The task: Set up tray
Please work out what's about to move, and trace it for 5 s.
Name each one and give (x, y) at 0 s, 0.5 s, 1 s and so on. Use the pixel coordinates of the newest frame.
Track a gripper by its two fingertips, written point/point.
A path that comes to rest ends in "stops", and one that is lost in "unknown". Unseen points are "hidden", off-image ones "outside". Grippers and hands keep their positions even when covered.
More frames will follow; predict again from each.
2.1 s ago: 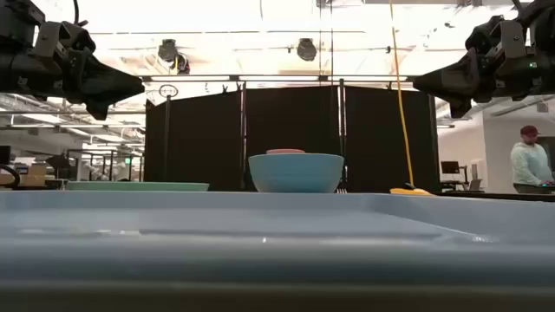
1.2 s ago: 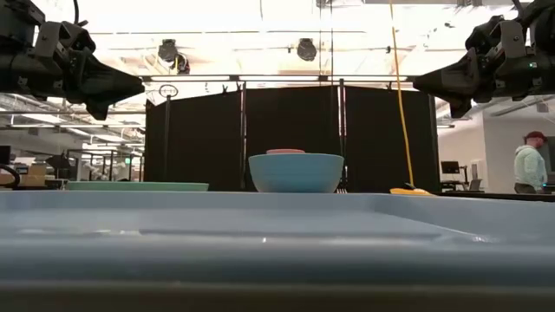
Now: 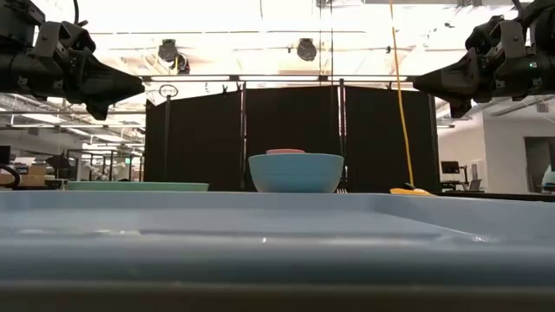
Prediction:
left gripper: (144, 89)/(141, 81) (144, 89)/(141, 81) (144, 89)/(141, 81) (145, 91)/(142, 82) (148, 98)/(145, 91) (152, 106)/(148, 101) (154, 111)/(152, 105) (154, 113)/(152, 107) stops
right gripper: (413, 86)/(415, 79) (413, 86)/(415, 79) (413, 86)/(415, 79) (413, 84)/(415, 77) (413, 72)/(415, 65) (414, 61)/(416, 53) (378, 86)/(382, 82) (335, 118)/(340, 118) (308, 145)/(315, 145) (299, 147)/(309, 147) (295, 157)/(308, 158)

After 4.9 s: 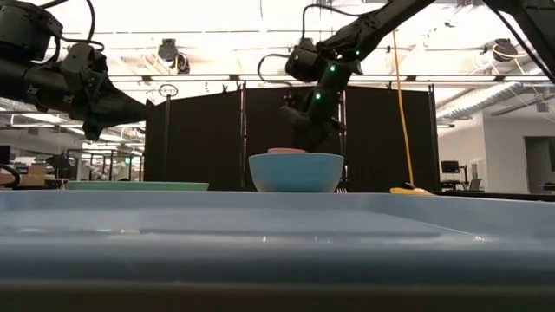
pink cup: (285, 173) (284, 173) (268, 162) (234, 133) (200, 105) (200, 105) (200, 105) (199, 105) (199, 105) (191, 105) (154, 97)
left gripper: (154, 115)/(153, 109) (154, 115)/(153, 109) (161, 103)/(159, 100) (177, 71)/(173, 76) (193, 40)/(188, 53) (187, 41)/(181, 51) (186, 60)/(178, 66) (193, 58)/(185, 65) (197, 56)/(189, 62) (186, 73)/(176, 73) (152, 63)/(144, 64)
right gripper: (294, 156)/(309, 157) (295, 158)/(305, 159) (280, 144)/(286, 146) (246, 114)/(251, 116) (212, 83)/(217, 87) (212, 83)/(217, 87) (212, 83)/(217, 87) (212, 84)/(216, 87) (211, 84)/(215, 88) (214, 80)/(218, 84) (229, 57)/(234, 63)

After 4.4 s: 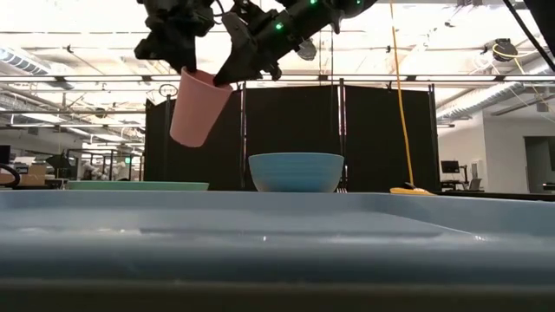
pink cup: (199, 107) (161, 99) (124, 90) (87, 91) (48, 127) (19, 141) (24, 158) stops
left gripper: (193, 75)/(183, 75) (159, 65)/(150, 66) (126, 55)/(117, 56) (89, 54)/(82, 55) (42, 90)/(37, 90) (9, 106)/(4, 106) (29, 126)/(24, 126) (26, 123)/(14, 121) (64, 125)/(46, 125) (83, 140)/(62, 139) (71, 173)/(55, 170)
right gripper: (211, 85)/(215, 88) (226, 62)/(231, 67) (240, 39)/(246, 46) (263, 20)/(269, 29) (318, 16)/(322, 25) (340, 26)/(342, 33) stops

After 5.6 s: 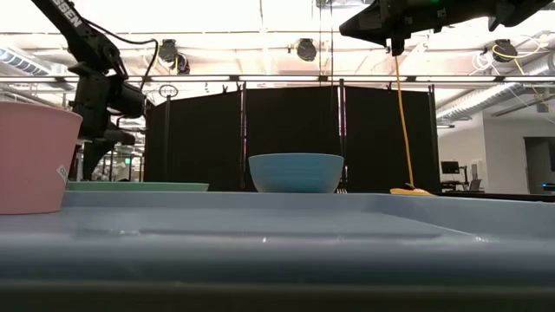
green plate: (137, 189) (134, 178) (140, 186) (161, 165) (170, 88) (147, 15) (131, 2) (116, 63) (95, 149) (91, 180) (106, 181)
left gripper: (87, 181)/(67, 179) (85, 190)/(68, 190) (84, 188)/(75, 189) (110, 162)/(105, 163) (120, 96)/(116, 101) (100, 25)/(97, 31) (75, 2)/(70, 10) (31, 69)/(27, 78) (22, 140)/(16, 145) (23, 153)/(16, 158) (41, 143)/(21, 142)

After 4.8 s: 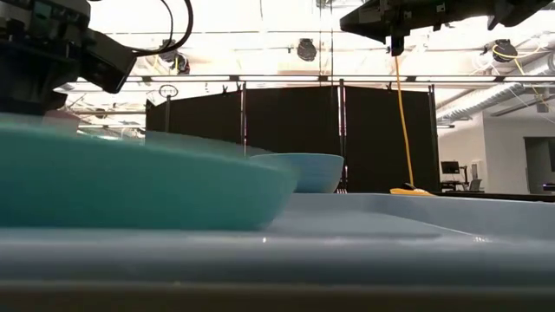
green plate: (104, 179) (108, 184) (108, 184) (108, 184) (108, 184) (108, 184) (94, 185) (81, 186) (75, 185) (70, 185) (69, 185)
left gripper: (23, 152)/(4, 152) (67, 131)/(46, 127) (87, 57)/(66, 49) (138, 134)/(135, 129) (147, 194)/(153, 191) (123, 198)/(129, 194) (90, 200)/(96, 196) (59, 202)/(66, 198) (49, 202)/(55, 198) outside outside
right gripper: (339, 20)/(341, 29) (339, 20)/(341, 29) (339, 20)/(341, 29) (334, 26)/(336, 33) (332, 28)/(335, 35) (332, 24)/(335, 32) (332, 24)/(335, 32) (332, 24)/(335, 32) (332, 30)/(335, 37) (333, 58)/(336, 63) (331, 88)/(337, 93)

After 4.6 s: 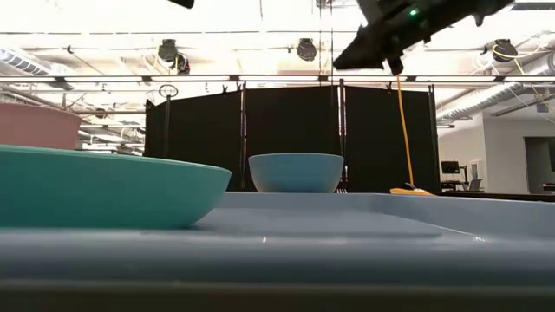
blue bowl: (296, 174) (296, 174) (296, 174) (296, 174) (296, 173) (296, 170) (271, 73) (191, 55) (97, 62) (66, 92) (50, 118)
right gripper: (333, 63)/(336, 68) (330, 94)/(337, 99) (327, 125)/(338, 129) (324, 156)/(339, 159) (329, 160)/(345, 167) (320, 165)/(328, 171) (297, 80)/(302, 87) (229, 68)/(234, 76) (151, 80)/(155, 88) (127, 107)/(132, 115) (124, 140)/(130, 148)

